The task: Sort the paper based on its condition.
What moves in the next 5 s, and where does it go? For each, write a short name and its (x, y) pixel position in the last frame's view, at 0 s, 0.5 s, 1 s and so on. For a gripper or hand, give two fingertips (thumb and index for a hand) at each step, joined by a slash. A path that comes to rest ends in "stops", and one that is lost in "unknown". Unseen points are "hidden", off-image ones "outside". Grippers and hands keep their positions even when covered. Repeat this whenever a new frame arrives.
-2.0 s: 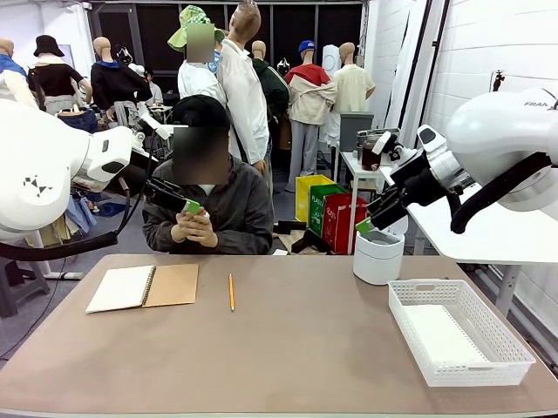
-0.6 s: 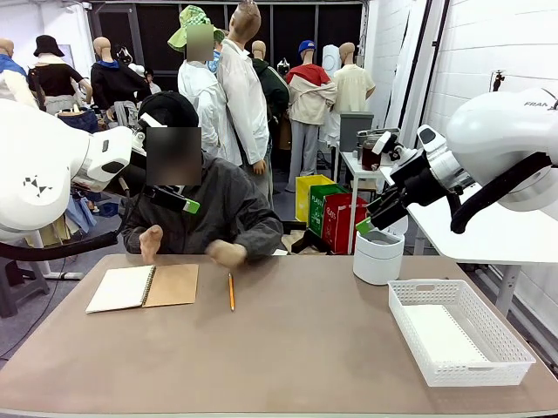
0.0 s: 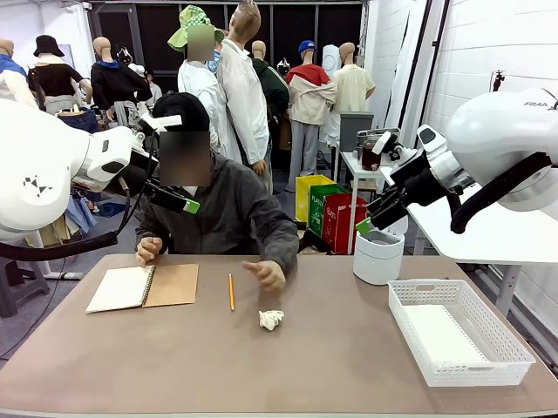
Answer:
yellow pencil: (231, 292) (231, 292) (231, 291) (230, 291) (228, 291) (219, 289) (210, 285) stops
hand on the left: (158, 242)/(153, 254) (160, 239)/(160, 250) (166, 240)/(164, 251) (171, 242)/(168, 251) (172, 247)/(167, 254) (154, 266)/(140, 268) (152, 267)/(147, 270) (157, 257)/(155, 263) (172, 245)/(172, 253) (187, 241)/(188, 248) outside
hand on the right: (243, 264)/(258, 277) (225, 281)/(237, 283) (222, 278)/(234, 280) (219, 274)/(232, 277) (216, 272)/(228, 275) (217, 273)/(223, 278) (197, 266)/(200, 272) (183, 264)/(181, 273) (186, 257)/(183, 265) (193, 241)/(188, 247) outside
robot's right gripper: (369, 212)/(358, 229) (369, 212)/(358, 229) (369, 212)/(358, 229) (355, 220)/(346, 239) (310, 250)/(304, 272) (301, 267)/(296, 291) (302, 267)/(296, 291) (301, 271)/(295, 295) (284, 281)/(279, 305) (275, 294)/(271, 318) (272, 304)/(269, 326)

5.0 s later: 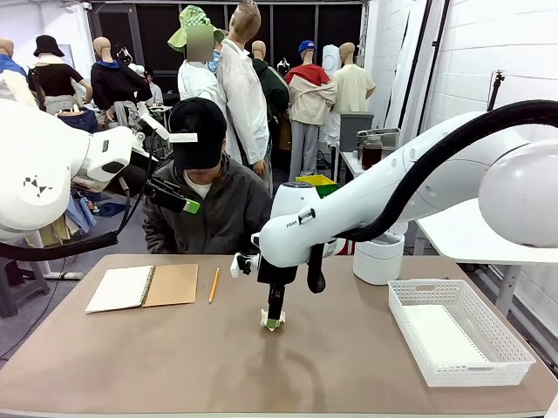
crumpled paper ball: (273, 320) (273, 320) (273, 320) (272, 319) (271, 315) (296, 274) (343, 244) (350, 242) (358, 235) (365, 227) (371, 225)
robot's right gripper: (272, 304)/(269, 326) (273, 306)/(272, 329) (270, 309)/(269, 331) (271, 316)/(271, 333) (270, 321)/(269, 328) (278, 303)/(278, 304) (339, 260)/(339, 260) (349, 257)/(349, 258) (351, 256)/(351, 257) (365, 241)/(364, 242) (371, 236)/(370, 237)

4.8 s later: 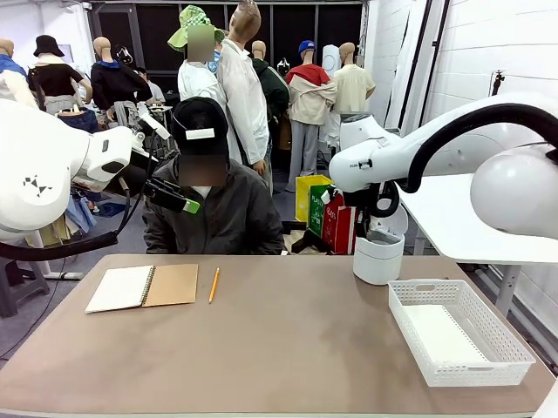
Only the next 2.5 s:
crumpled paper ball: (369, 225) (374, 226) (376, 227) (378, 232) hidden hidden
robot's right gripper: (368, 238)/(368, 238) (375, 237)/(375, 237) (378, 236)/(377, 238) (379, 229)/(373, 240) (381, 222)/(370, 239) (380, 221)/(369, 239)

